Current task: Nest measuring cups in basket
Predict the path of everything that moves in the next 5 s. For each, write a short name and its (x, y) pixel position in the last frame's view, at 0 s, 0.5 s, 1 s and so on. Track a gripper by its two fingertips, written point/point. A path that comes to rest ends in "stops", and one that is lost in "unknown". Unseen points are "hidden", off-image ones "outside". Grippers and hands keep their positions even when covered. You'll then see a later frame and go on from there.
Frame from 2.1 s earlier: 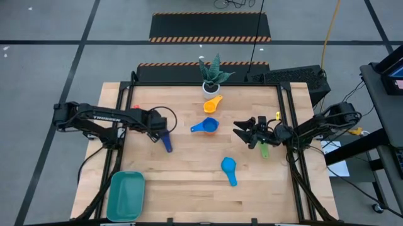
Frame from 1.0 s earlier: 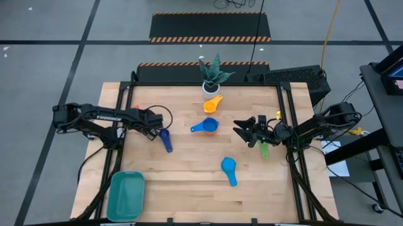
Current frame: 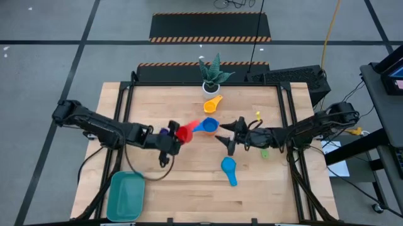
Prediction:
red measuring cup: (186, 132) (191, 148) (197, 160) (201, 168) (200, 170) (200, 171) (200, 172) (203, 168) (208, 161) (211, 157) (212, 151)
robot's left gripper: (185, 142)/(184, 142) (187, 158)/(187, 158) (194, 174)/(193, 174) (194, 177)/(194, 178) (195, 178)/(195, 179) (195, 178)/(195, 179) (195, 180)/(194, 180) (200, 172)/(198, 174) (204, 150)/(201, 160) (203, 143)/(201, 154) (203, 138)/(202, 149)
robot's right gripper: (215, 136)/(219, 127) (216, 148)/(219, 134) (217, 158)/(217, 145) (208, 166)/(206, 155) (205, 165)/(204, 160) (204, 164)/(204, 163) (204, 168)/(202, 163) (204, 165)/(204, 165) (209, 154)/(209, 154) (209, 150)/(209, 150) (209, 145)/(209, 145)

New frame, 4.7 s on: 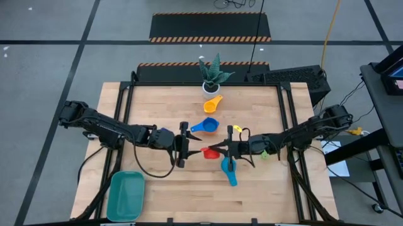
red measuring cup: (211, 153) (212, 149) (212, 148) (212, 147) (209, 151) (208, 160) (209, 162) (211, 160) (212, 153) (213, 153) (213, 157)
robot's left gripper: (202, 141)/(201, 151) (204, 138)/(203, 149) (204, 140)/(204, 144) (205, 138)/(205, 139) (204, 142)/(204, 142) (203, 156)/(203, 156) (204, 156)/(204, 157) (204, 157)/(204, 159) (201, 147)/(200, 154) (200, 146)/(199, 152) (201, 143)/(201, 148)
robot's right gripper: (209, 146)/(209, 146) (209, 143)/(209, 143) (209, 141)/(209, 141) (209, 141)/(209, 140) (217, 145)/(217, 138) (221, 164)/(219, 155) (218, 170)/(215, 162) (217, 168)/(217, 168) (219, 160)/(219, 160) (220, 160)/(220, 160) (220, 163)/(220, 163)

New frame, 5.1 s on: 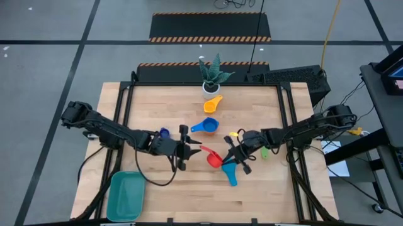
red measuring cup: (213, 158) (213, 160) (213, 160) (212, 155) (211, 144) (210, 134) (208, 125) stops
robot's left gripper: (202, 144)/(201, 150) (203, 148)/(202, 154) (204, 150)/(204, 151) (203, 148)/(203, 148) (200, 144)/(200, 144) (200, 129)/(200, 129) (201, 121)/(201, 121) (201, 122)/(201, 122) (203, 122)/(203, 122) (202, 119)/(201, 122) (193, 110)/(193, 118)
robot's right gripper: (221, 164)/(221, 164) (221, 166)/(221, 166) (221, 167)/(221, 167) (220, 162)/(219, 159) (226, 155)/(226, 149) (229, 152)/(229, 147) (230, 157)/(230, 151) (230, 161)/(229, 154) stops

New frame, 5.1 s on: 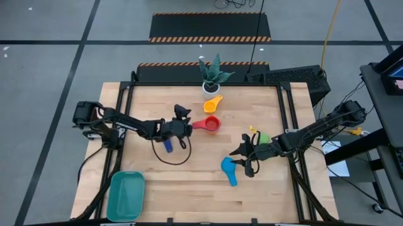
robot's left gripper: (191, 110)/(191, 118) (188, 111)/(190, 120) (192, 115)/(195, 125) (194, 119)/(198, 132) (196, 122)/(199, 133) (196, 125)/(199, 132) (196, 128)/(198, 135) (191, 141)/(194, 150) (193, 159)/(195, 166) (192, 168)/(194, 176) (193, 170)/(194, 178)
robot's right gripper: (230, 161)/(229, 155) (230, 161)/(229, 155) (229, 161)/(229, 155) (230, 161)/(229, 155) (229, 161)/(229, 155) (229, 162)/(228, 155) (228, 162)/(227, 156) (230, 165)/(229, 158) (232, 174)/(231, 168) (234, 198)/(233, 190) (234, 194)/(234, 187)

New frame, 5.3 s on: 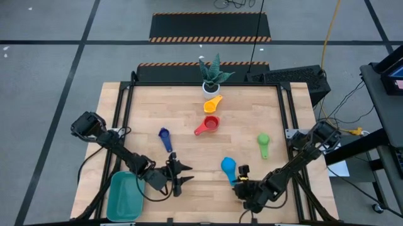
light blue measuring cup: (229, 169) (229, 167) (226, 158) (225, 142) (223, 145) (221, 144) (217, 145) (213, 145) (212, 144) (211, 141) (210, 139)
robot's left gripper: (193, 169)/(194, 177) (194, 166)/(195, 173) (195, 160)/(197, 168) (202, 151)/(203, 159) (218, 146)/(218, 158) (221, 146)/(221, 156) (224, 150)/(224, 155) (223, 152)/(223, 153) (217, 140)/(217, 140) (215, 140)/(215, 140) (213, 143)/(213, 143)
robot's right gripper: (232, 189)/(231, 182) (231, 182)/(231, 179) (228, 170)/(228, 170) (229, 154)/(229, 154) (226, 154)/(226, 154) (224, 150)/(224, 150) (219, 152)/(219, 152) (218, 153)/(218, 152) (223, 149)/(224, 142) (216, 145)/(219, 137) (219, 140)/(222, 133)

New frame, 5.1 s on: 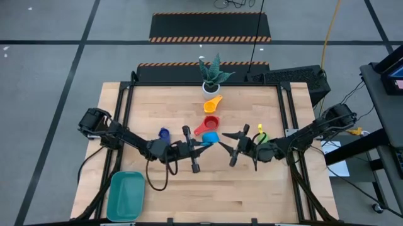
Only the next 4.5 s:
light blue measuring cup: (210, 139) (211, 138) (212, 138) (214, 137) (216, 136) (218, 135) stops
robot's left gripper: (213, 143)/(213, 143) (213, 143)/(213, 144) (215, 143)/(215, 144) (213, 138)/(215, 146) (207, 132)/(210, 139) (206, 133)/(208, 140) (205, 136)/(207, 140) (211, 138)/(212, 142) (211, 141)/(211, 141) (206, 138)/(206, 138)
robot's right gripper: (219, 140)/(222, 133) (217, 140)/(220, 133) (218, 136)/(219, 136) (223, 133)/(223, 133) (228, 129)/(228, 129) (227, 130)/(227, 130) (227, 130)/(227, 130) (227, 130)/(227, 130) (227, 130)/(227, 130) (230, 128)/(231, 125)

